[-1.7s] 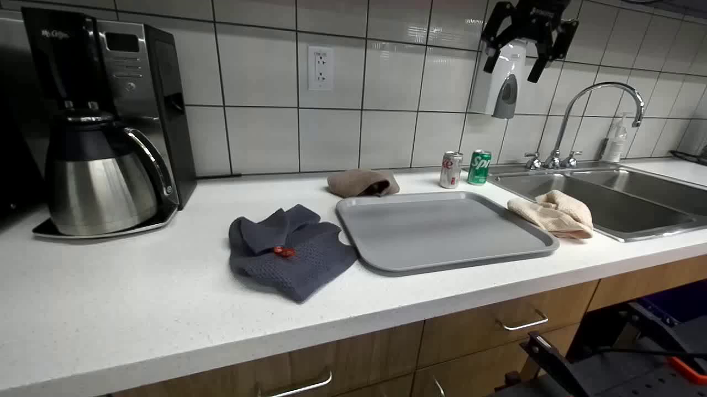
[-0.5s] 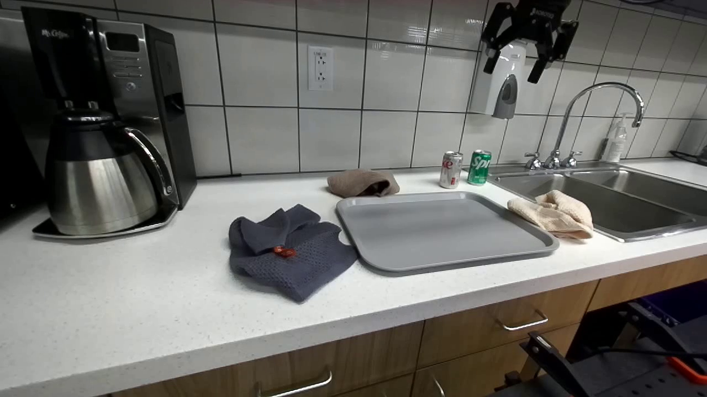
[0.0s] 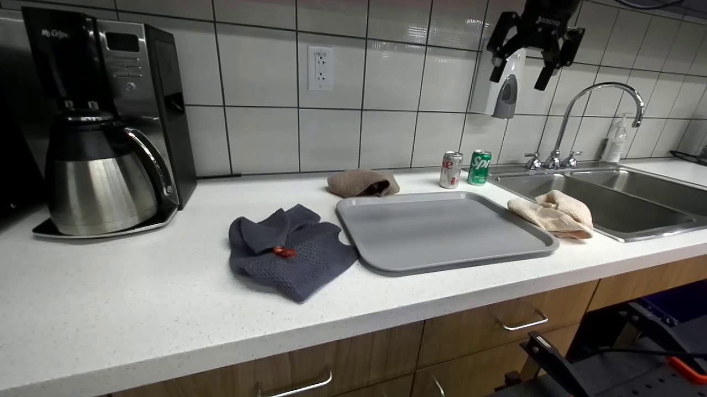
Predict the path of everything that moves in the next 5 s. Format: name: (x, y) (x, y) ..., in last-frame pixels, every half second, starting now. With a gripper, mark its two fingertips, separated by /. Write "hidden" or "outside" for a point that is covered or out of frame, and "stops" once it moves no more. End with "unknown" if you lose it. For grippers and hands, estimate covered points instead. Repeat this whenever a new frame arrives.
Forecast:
gripper: (537, 89)/(497, 83) (564, 101)/(524, 98) (586, 116)/(546, 114) (600, 134)/(560, 131) (600, 157)/(560, 155) (603, 177)/(562, 176) (606, 184)/(566, 185) (603, 198)/(564, 199) (598, 207)/(560, 210) (594, 210)/(557, 213) (594, 214)/(557, 217)

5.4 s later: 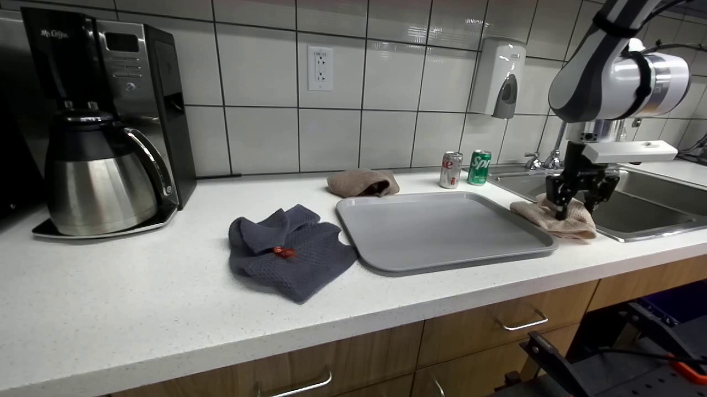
beige waffle towel: (557, 217) (557, 217) (554, 206) (551, 175) (548, 143) (530, 147) (516, 162) (520, 182) (524, 200) (524, 211) (524, 217)
gripper: (585, 219)/(562, 221) (573, 221)/(570, 221) (570, 206)/(568, 206) (570, 156)/(567, 156) (567, 124)/(565, 124) (546, 128)/(544, 127) (537, 145)/(534, 145) (541, 166)/(539, 166) (542, 180)/(539, 180) (540, 192)/(538, 192) (541, 195)/(527, 196)

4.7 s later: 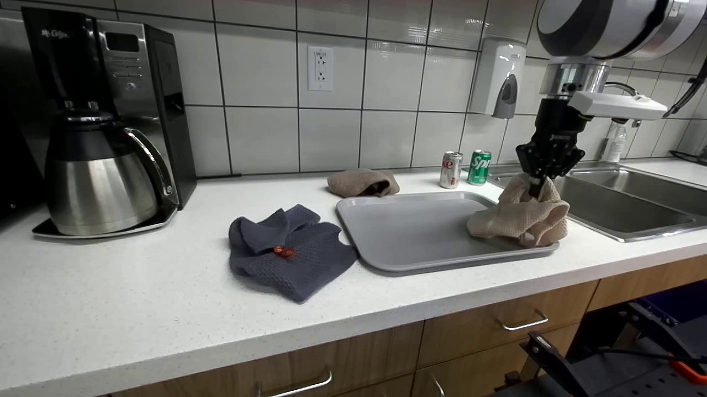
gripper: (539, 196)/(536, 196) (543, 191)/(520, 192) (545, 181)/(511, 182) (541, 162)/(507, 163) (535, 140)/(501, 140) (516, 134)/(483, 132) (503, 131)/(469, 129) (494, 131)/(461, 130) (494, 132)/(461, 131) (494, 132)/(461, 131) (487, 143)/(454, 143)

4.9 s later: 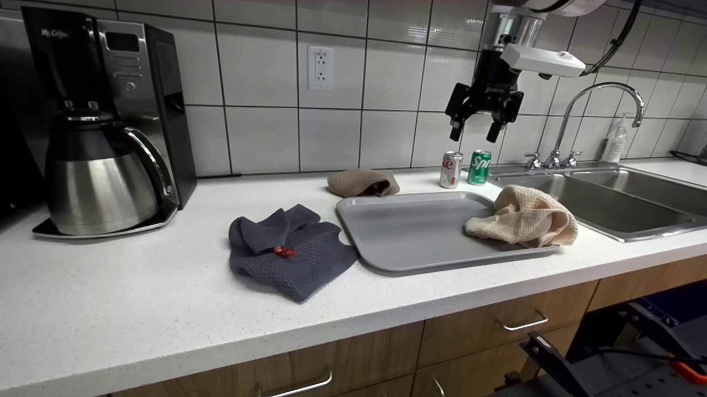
gripper: (489, 141)/(456, 140) (471, 156)/(440, 158) (451, 157)/(422, 159) (431, 158)/(403, 160) (412, 160)/(385, 163) (400, 167)/(373, 171) (393, 175)/(366, 179) (390, 180)/(364, 184) (390, 184)/(364, 189) (387, 188)/(365, 192) (378, 191)/(372, 192)

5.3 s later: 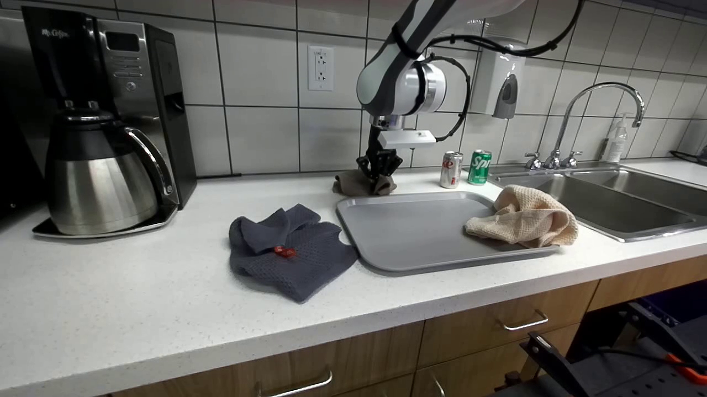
brown towel: (365, 184) (362, 175) (363, 167) (364, 158) (372, 158) (383, 157) (399, 162) (417, 177) (435, 196) (438, 206) (439, 206)
gripper: (376, 190)/(374, 190) (374, 176)/(372, 176) (374, 160)/(372, 161) (377, 156)/(376, 157) (385, 154)/(383, 154) (398, 155)/(396, 156) (413, 156)/(411, 157) (432, 174)/(430, 174) (451, 194)/(449, 194) (460, 205)/(447, 208) (463, 190)/(435, 197)

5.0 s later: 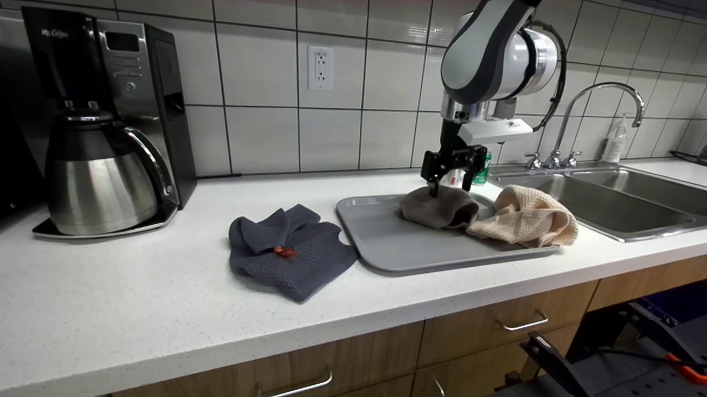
gripper: (463, 190)/(435, 197) (457, 172)/(427, 178) (445, 163)/(415, 169) (443, 163)/(413, 169) (443, 163)/(413, 169) (440, 164)/(411, 170) (427, 164)/(397, 172) (410, 164)/(383, 173) (389, 164)/(365, 175) (365, 168)/(345, 180) (349, 176)/(335, 190)

